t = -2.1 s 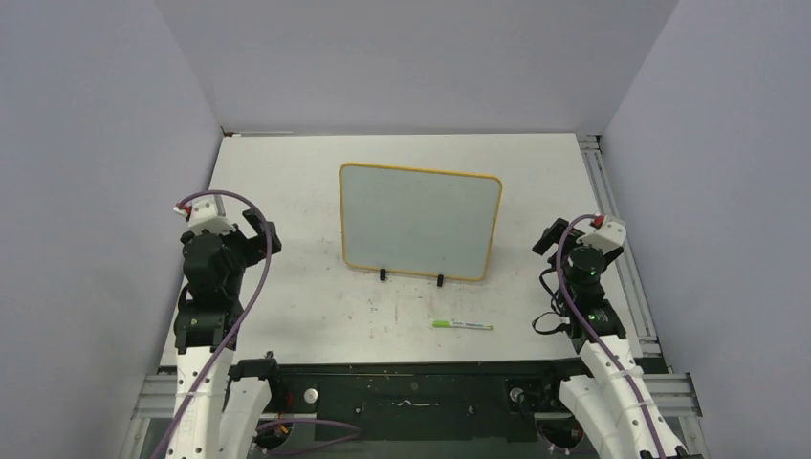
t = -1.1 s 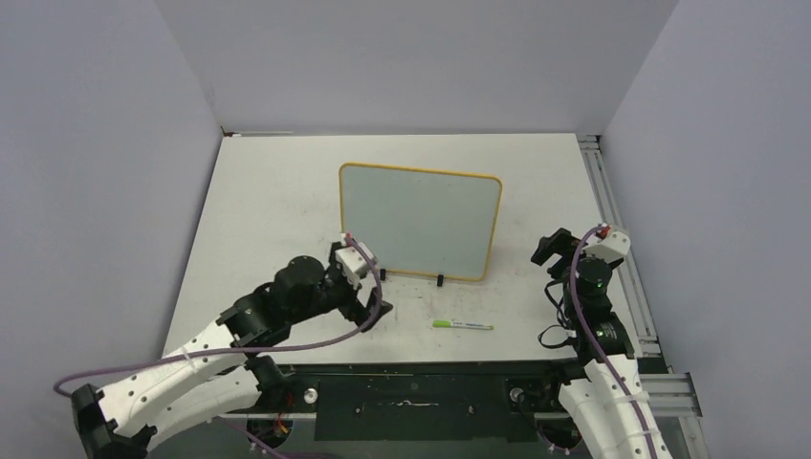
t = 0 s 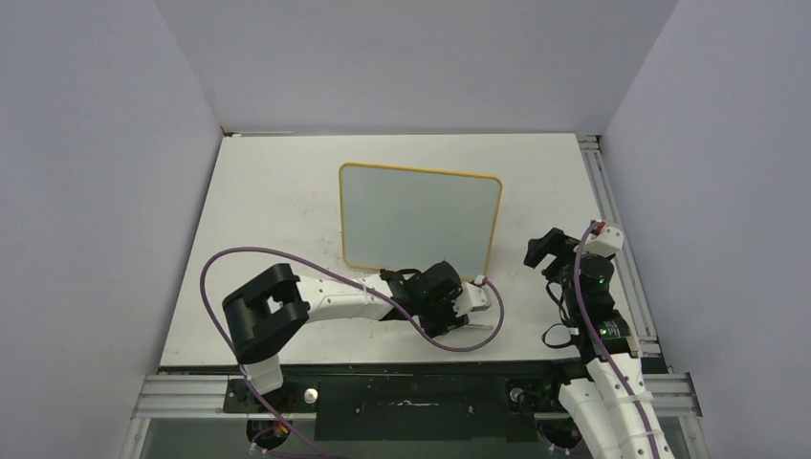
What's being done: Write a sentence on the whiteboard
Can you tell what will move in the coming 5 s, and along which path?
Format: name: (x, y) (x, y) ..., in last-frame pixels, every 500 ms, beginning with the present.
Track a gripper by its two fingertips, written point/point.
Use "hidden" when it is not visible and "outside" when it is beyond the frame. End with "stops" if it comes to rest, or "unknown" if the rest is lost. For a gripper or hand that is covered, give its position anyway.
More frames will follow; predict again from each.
white marker: (466, 326) (466, 326) (465, 322) (447, 311) hidden hidden hidden hidden hidden hidden hidden
robot's left gripper: (442, 317)/(446, 331) (446, 318)/(448, 326) (447, 323)/(448, 326) (424, 306)/(425, 308) (408, 308)/(409, 311) (406, 310)/(407, 313) (409, 315)/(409, 318) (410, 319)/(411, 322) (410, 319)/(411, 322) (410, 319)/(411, 322) (405, 304)/(411, 325)
robot's right gripper: (531, 242)/(565, 254) (529, 242)/(563, 255) (528, 242)/(563, 254) (509, 255)/(542, 266) (441, 304)/(467, 299) (421, 314)/(445, 306) (434, 307)/(447, 297) (422, 321)/(429, 311) (422, 317)/(427, 312) stops

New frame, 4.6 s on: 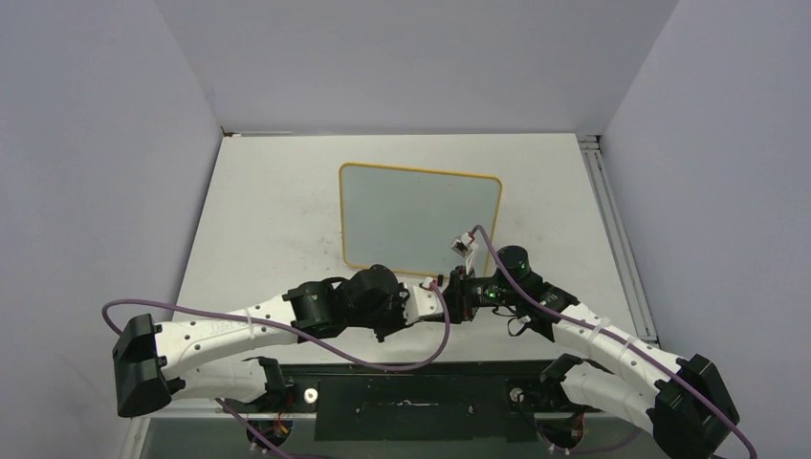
white marker: hidden (430, 275) (423, 275) (413, 273) (412, 273) (412, 273) (413, 273) (416, 266) (425, 263) (431, 265) (435, 265)
green marker cap: hidden (405, 271) (399, 271) (389, 271) (388, 271) (388, 270) (388, 270) (376, 263) (363, 258) hidden hidden
robot's left gripper: (410, 319)/(411, 322) (396, 285)/(408, 314) (381, 253)/(392, 267) (391, 262)/(394, 267) (392, 268)/(394, 272) (392, 270)/(392, 271) (389, 265)/(389, 266) (386, 266)/(386, 267) (360, 249)/(360, 250) (379, 287)/(382, 287) (390, 318)/(394, 318)
robot's right gripper: (425, 318)/(427, 315) (427, 303)/(428, 301) (427, 265)/(428, 263) (411, 273)/(412, 270) (411, 270)/(411, 268) (411, 269)/(411, 266) (412, 270)/(412, 267) (412, 271)/(413, 268) (435, 260)/(435, 258) stops

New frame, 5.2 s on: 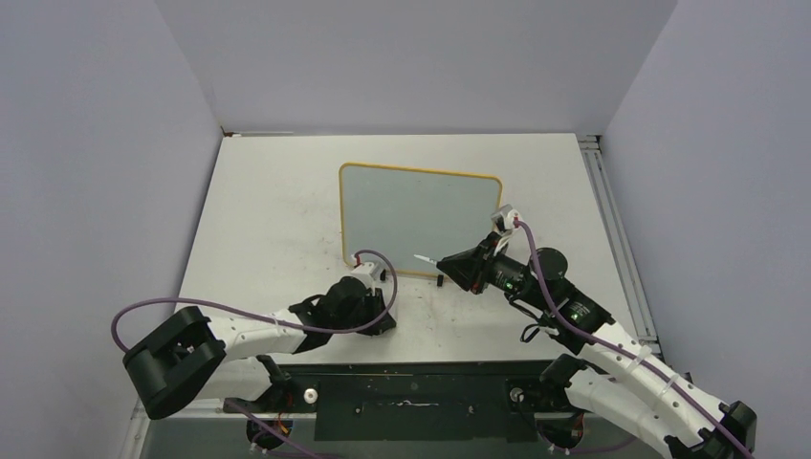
white marker: (436, 264) (438, 262) (442, 261) (436, 267) (393, 270) (378, 226) (367, 211) (361, 204) (360, 202) (361, 199) (363, 196)
robot's left gripper: (391, 321)/(394, 322) (393, 314)/(409, 317) (354, 297)/(386, 297) (317, 251)/(348, 248) (310, 198)/(334, 202) (322, 191)/(338, 195) (340, 203)/(350, 206) stops
robot's right gripper: (439, 263)/(442, 260) (440, 262)/(443, 259) (444, 261)/(448, 258) (437, 265)/(441, 263) (394, 269)/(399, 265) (376, 224)/(381, 222) (364, 207)/(369, 205) (359, 202)/(365, 199) (357, 200)/(362, 197) (359, 197)/(364, 195) (363, 195)/(368, 192)

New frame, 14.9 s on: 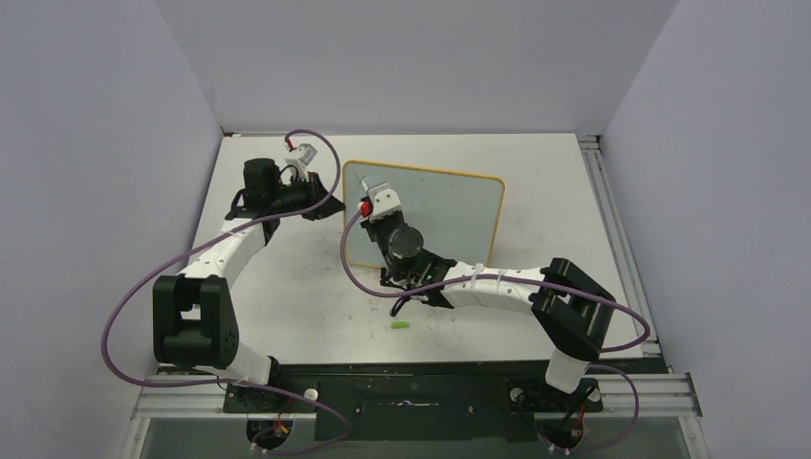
robot's right gripper: (369, 198)/(374, 196) (367, 201)/(373, 199) (368, 209)/(373, 207) (366, 214)/(371, 212) (375, 200)/(380, 198) (375, 199)/(380, 197) (375, 202)/(380, 200) (377, 205)/(382, 203) (380, 203)/(385, 201) (379, 198)/(384, 196) (377, 196)/(382, 194)

